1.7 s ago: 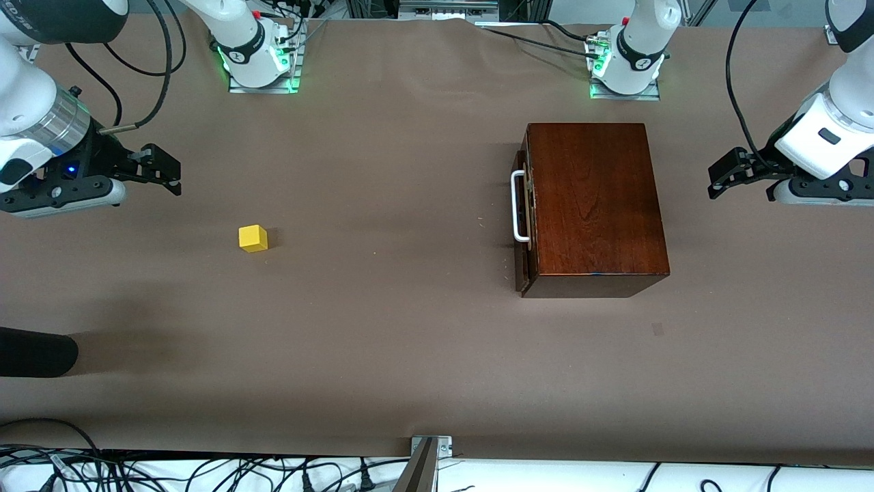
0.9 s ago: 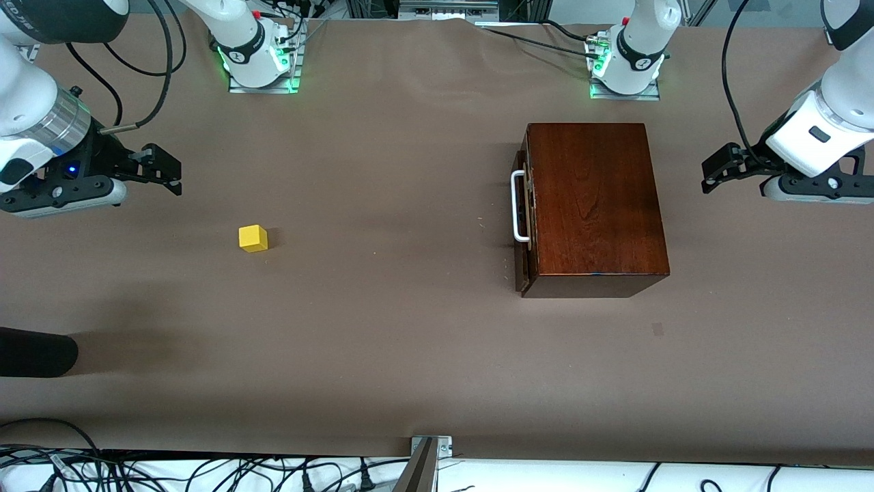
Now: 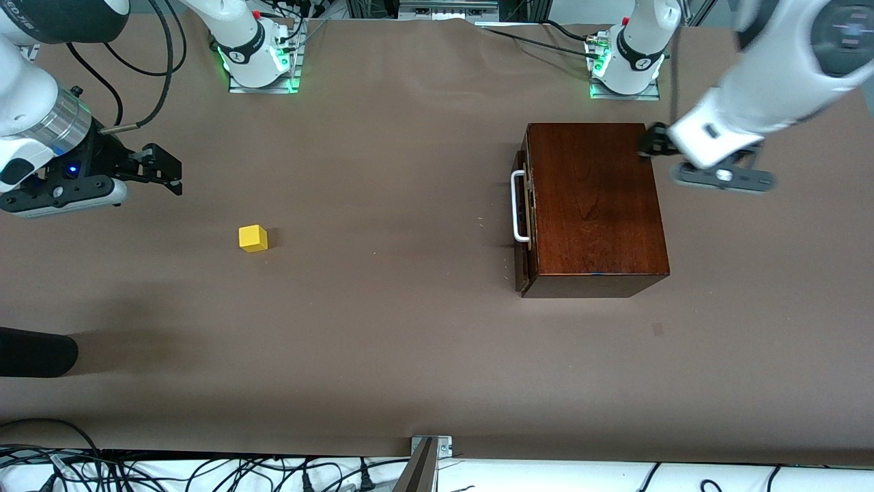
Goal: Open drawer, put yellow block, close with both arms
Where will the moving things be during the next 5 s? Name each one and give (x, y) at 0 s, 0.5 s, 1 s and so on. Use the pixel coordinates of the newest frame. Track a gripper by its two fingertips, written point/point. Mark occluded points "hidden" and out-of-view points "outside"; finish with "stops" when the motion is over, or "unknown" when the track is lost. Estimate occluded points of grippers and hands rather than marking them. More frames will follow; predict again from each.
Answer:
wooden drawer with white handle: (584, 206) (584, 206) (584, 206) (584, 206) (584, 206) (580, 206) (563, 206) (540, 206) (519, 206) stops
robot's left gripper: (648, 153)/(701, 159) (526, 168)/(573, 172) (481, 182)/(523, 184) (488, 191)/(528, 191) (481, 195)/(519, 193) (476, 201)/(513, 199) (456, 202)/(493, 201) (430, 198)/(467, 200) (412, 195)/(449, 199) (425, 189)/(466, 192) (505, 193)/(553, 195)
robot's right gripper: (122, 201)/(177, 191) (122, 201)/(177, 191) (122, 201)/(177, 191) (121, 201)/(177, 191) (121, 201)/(177, 191) (121, 201)/(177, 191) (121, 201)/(177, 191) (120, 205)/(176, 195) (121, 221)/(175, 213) (140, 208)/(191, 199) (173, 215)/(218, 207)

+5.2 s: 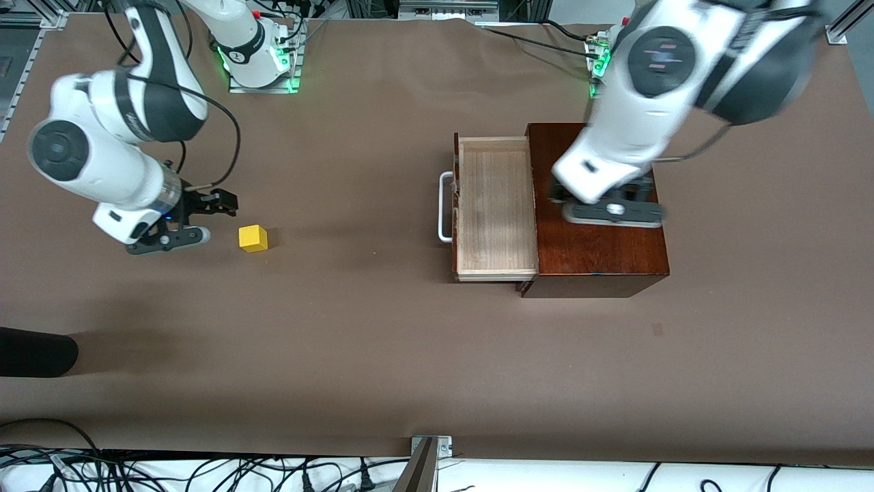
yellow block: (253, 238) (253, 238) (253, 238) (253, 242) (253, 248) (282, 249) (371, 219) (460, 177) (479, 184) (479, 191) (476, 198)
robot's left gripper: (567, 201)/(619, 203) (654, 189)/(709, 190) (710, 191)/(766, 194) (705, 184)/(760, 186) (704, 184)/(758, 186) (704, 183)/(759, 185) (703, 182)/(758, 184) stops
robot's right gripper: (189, 220)/(232, 212) (215, 228)/(253, 221) (231, 239)/(266, 233) (242, 243)/(267, 237) (239, 253)/(260, 247) (251, 259)/(273, 246) (370, 220)/(384, 200) (458, 187)/(463, 167) (480, 193)/(481, 174) (480, 200)/(479, 181) (477, 208)/(475, 188)

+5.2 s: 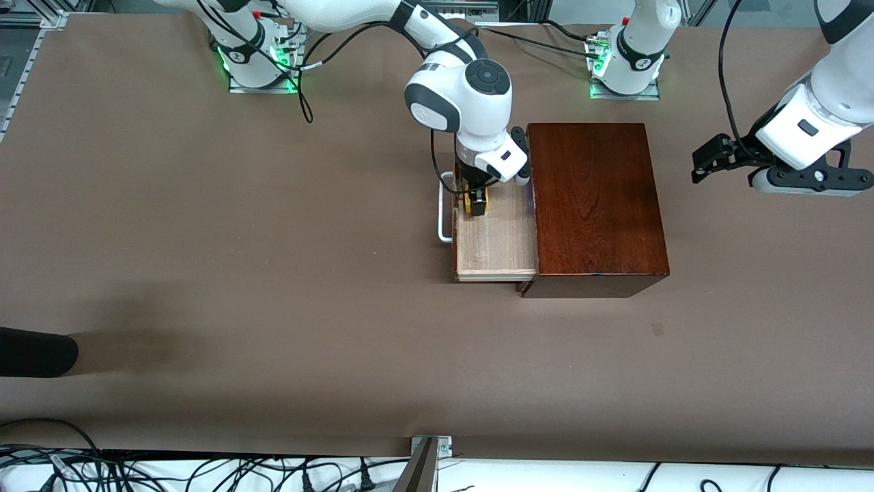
wooden drawer with white handle: (512, 206) (512, 206) (512, 206) (512, 206) (512, 206) (512, 206) (512, 206) (512, 206) (541, 206) (574, 206) (584, 206)
robot's left gripper: (700, 174)/(754, 177) (703, 167)/(758, 173) (704, 153)/(757, 173) (690, 134)/(721, 176) (602, 86)/(611, 134) (515, 116)/(517, 163) (447, 168)/(444, 207) (435, 184)/(432, 221) (453, 184)/(449, 220) (502, 189)/(501, 227) (510, 193)/(511, 231)
robot's right gripper: (475, 213)/(473, 188) (469, 228)/(471, 193) (332, 260)/(364, 216) (188, 218)/(242, 184) (119, 200)/(173, 180) (119, 183)/(173, 167) (102, 182)/(159, 167) (97, 183)/(155, 168) stops

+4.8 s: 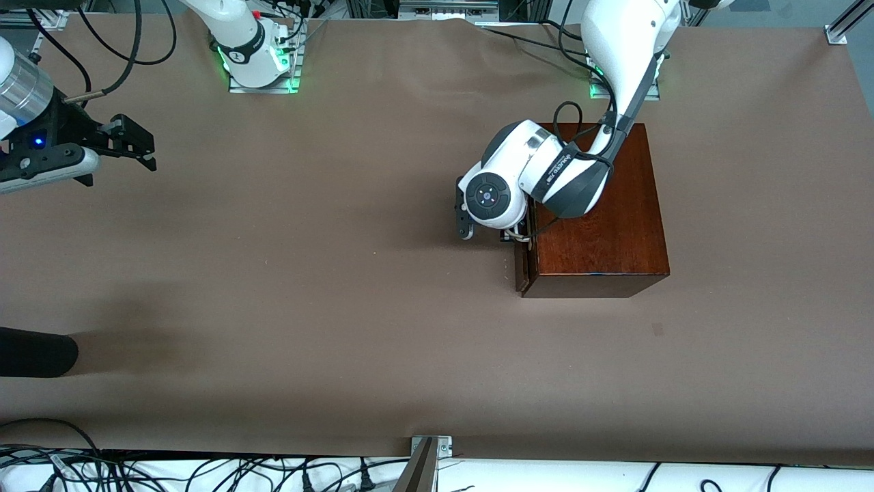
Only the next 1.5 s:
robot's left gripper: (512, 193)/(512, 231) (510, 190)/(519, 232) (612, 205)/(643, 247) (705, 206)/(761, 227)

